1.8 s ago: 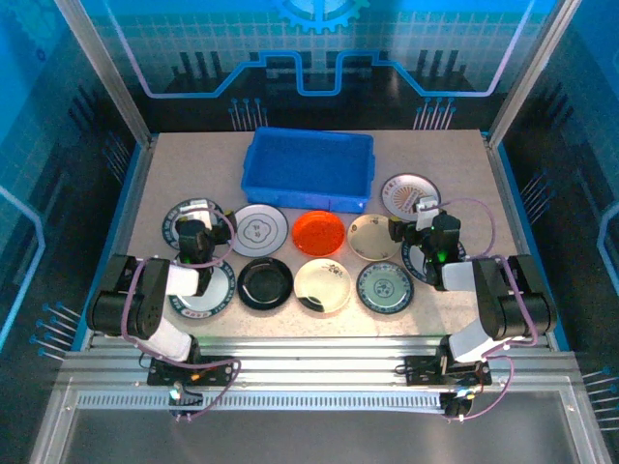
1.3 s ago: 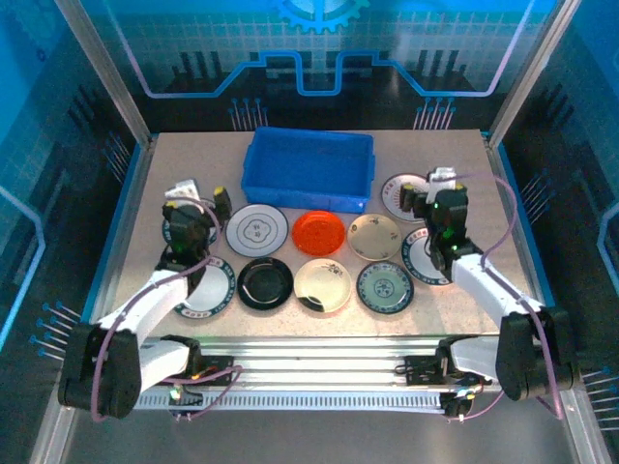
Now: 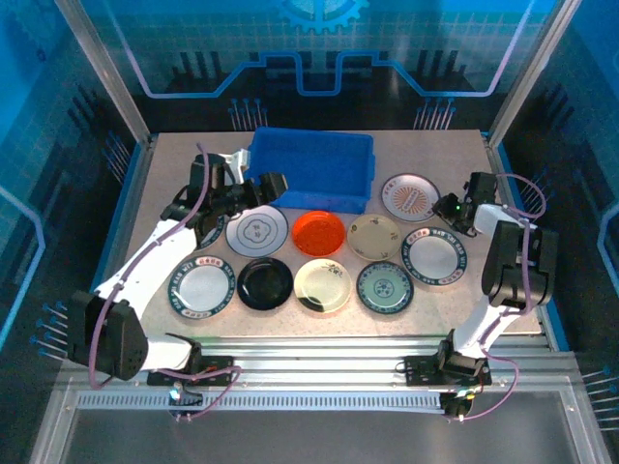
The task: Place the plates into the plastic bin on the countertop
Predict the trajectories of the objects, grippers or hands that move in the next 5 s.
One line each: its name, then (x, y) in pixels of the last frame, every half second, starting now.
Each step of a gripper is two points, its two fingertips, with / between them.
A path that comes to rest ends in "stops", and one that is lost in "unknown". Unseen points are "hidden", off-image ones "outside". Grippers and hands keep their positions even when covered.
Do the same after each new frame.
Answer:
white plate with orange sunburst: (410, 197) (410, 197) (408, 196) (414, 191) (410, 179) (381, 182) (333, 195) (325, 182) (326, 169) (329, 169) (333, 172)
robot's left gripper: (263, 192)/(285, 183) (269, 192)/(291, 184) (271, 191)/(292, 184) (276, 197)/(298, 190) (275, 197)/(297, 190) (287, 197)/(307, 191) (296, 193)/(303, 190) (302, 178)/(303, 177) (302, 161)/(303, 160) (309, 165)/(310, 165) (315, 172)/(316, 172)
robot's right gripper: (436, 210)/(444, 217) (432, 208)/(438, 215) (430, 209)/(432, 211) (438, 199)/(438, 199) (455, 185)/(455, 185) (391, 194)/(391, 194) (355, 199)/(356, 199) (357, 186)/(368, 195) (397, 184)/(407, 195) (398, 192)/(408, 203) (396, 200)/(405, 211)

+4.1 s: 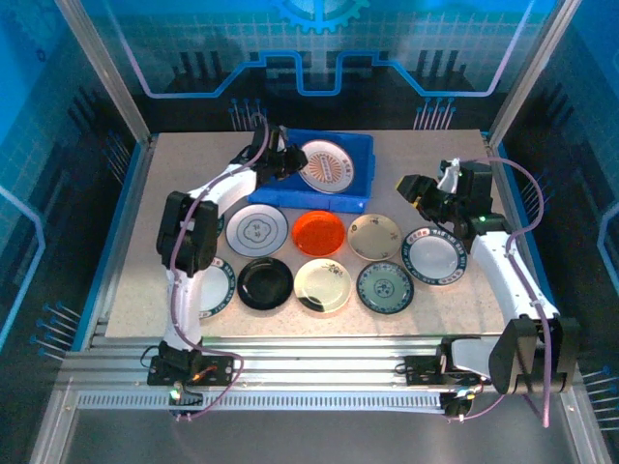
white plate with orange sunburst: (326, 166) (330, 170) (333, 173) stops
robot's left gripper: (304, 162)/(305, 161) (310, 167)/(311, 166) (315, 172)/(317, 172) (312, 170)/(324, 163) (310, 175)/(327, 167) (305, 169)/(330, 160) (291, 160)/(321, 154) (319, 219)/(349, 222) (347, 244)/(373, 246) (350, 246)/(376, 247) (351, 247)/(376, 248)
robot's right gripper: (397, 186)/(407, 196) (398, 193)/(407, 203) (395, 202)/(405, 213) (395, 205)/(405, 215) (395, 209)/(406, 219) (397, 215)/(410, 223) (405, 255)/(419, 262) (410, 286)/(421, 293) (412, 301)/(420, 307) (406, 297)/(414, 303) (404, 298)/(411, 304)

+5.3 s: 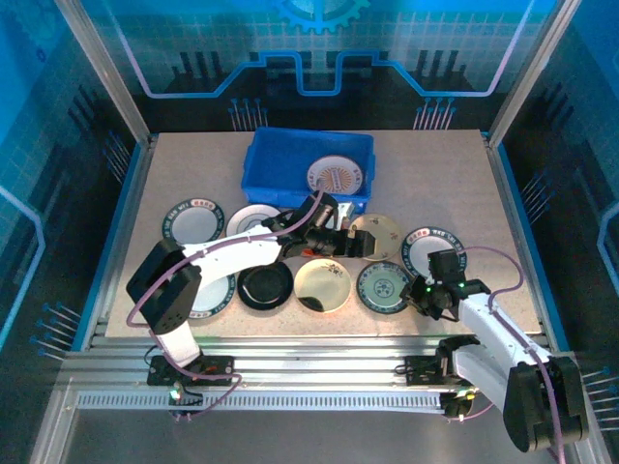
green plate with blue pattern: (384, 287) (380, 285) (373, 273) (366, 260) (359, 248) (351, 201) (319, 156) (287, 160) (280, 171) (280, 178) (279, 181)
robot's left gripper: (349, 249)/(373, 249) (346, 249)/(370, 249) (333, 245)/(356, 242) (350, 241)/(353, 239) (343, 239)/(344, 238) (302, 220)/(320, 208) (279, 224)/(303, 216) (234, 213)/(256, 197) (235, 218)/(256, 202) (231, 220)/(253, 204) (230, 225)/(252, 208)
robot's right gripper: (403, 296)/(410, 301) (405, 297)/(406, 297) (411, 286)/(412, 286) (395, 264)/(395, 264) (386, 249)/(387, 249) (382, 199)/(382, 199) (344, 145)/(345, 145) (309, 155)/(309, 155) (300, 167)/(300, 168) (295, 173)/(300, 175) (292, 172)/(304, 177)

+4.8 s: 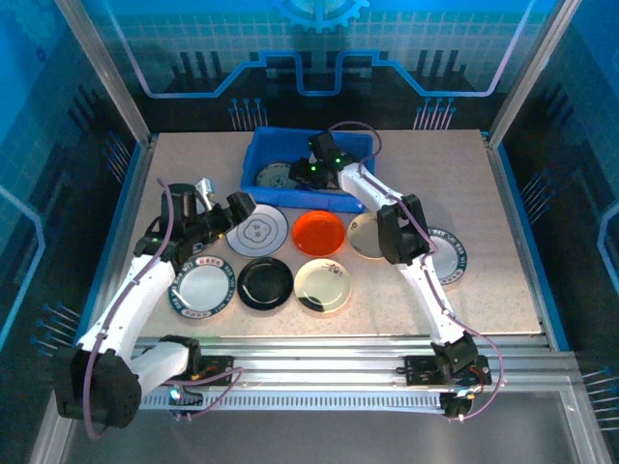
white plate with green lettered rim: (193, 224) (193, 224) (193, 224) (193, 224) (193, 224) (193, 224) (193, 224) (193, 224) (196, 215) (182, 181) (240, 161)
robot's left gripper: (230, 221)/(253, 204) (227, 224)/(250, 207) (208, 224)/(232, 204) (172, 240)/(187, 216) (157, 249)/(165, 231) (166, 249)/(174, 232) (169, 250)/(175, 236) (172, 247)/(176, 238) (179, 230)/(179, 229) (157, 203)/(158, 203) (213, 169)/(213, 168)
robot's right gripper: (291, 177)/(301, 181) (291, 159)/(305, 164) (299, 145)/(314, 148) (304, 177)/(318, 179) (304, 181)/(317, 183) (303, 181)/(316, 183) (303, 181)/(316, 183) (304, 182)/(315, 184) (304, 184)/(315, 186) (297, 186)/(309, 187) (299, 172)/(314, 178)

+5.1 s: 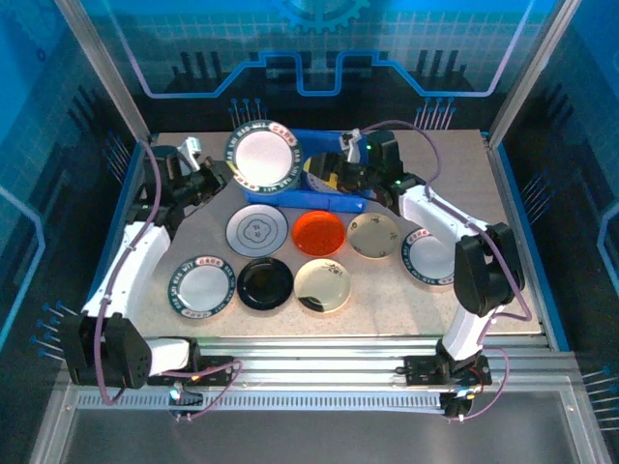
white plate with green lettered rim: (263, 158) (280, 168) (294, 173) (301, 156) (321, 149) (331, 163) (333, 168) (335, 173) stops
robot's left gripper: (233, 169)/(233, 169) (260, 179)/(260, 178) (267, 179)/(268, 178) (276, 157)/(277, 157) (299, 149)/(299, 149) (310, 164)/(310, 163) (314, 168)/(315, 168) (306, 175)/(320, 168) (300, 173)/(324, 163) (289, 169)/(317, 160) (292, 175)/(322, 168)
robot's right gripper: (305, 168)/(318, 177) (314, 169)/(314, 170) (315, 174)/(318, 177) (369, 164)/(380, 176) (390, 175)/(401, 189) (395, 177)/(405, 190) (394, 179)/(405, 193) (395, 181)/(406, 194) (396, 189)/(408, 202) (396, 195)/(409, 207) (398, 206)/(411, 214)

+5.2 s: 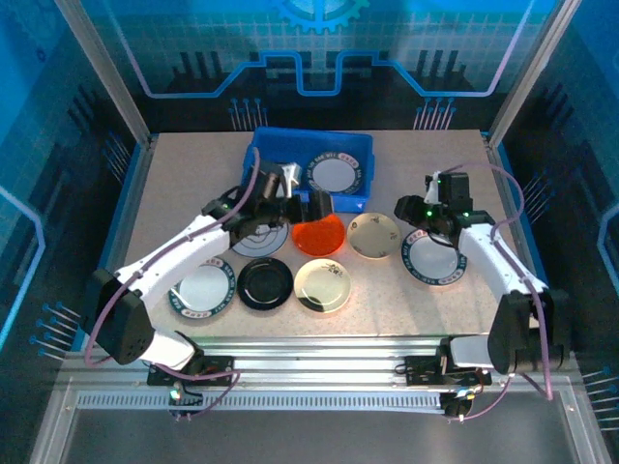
beige plate with small motifs: (373, 236) (373, 236) (373, 236) (373, 236) (371, 236) (379, 222) (381, 212) (361, 212) (341, 213) (331, 207) (324, 200)
robot's left gripper: (301, 211)/(330, 206) (311, 228)/(337, 226) (310, 230)/(337, 228) (309, 231)/(336, 229) (307, 231)/(334, 228) (303, 228)/(329, 224) (305, 221)/(329, 215) (319, 216)/(327, 213) (317, 214)/(317, 214) (312, 210)/(313, 210) (287, 206)/(307, 194)
robot's right gripper: (398, 209)/(410, 215) (393, 204)/(406, 205) (393, 215)/(403, 216) (388, 227)/(396, 227) (392, 230)/(394, 230) (402, 218)/(403, 218) (406, 205)/(407, 205) (374, 212)/(375, 212) (356, 207)/(365, 208) (358, 202)/(358, 202) (346, 196)/(347, 196)

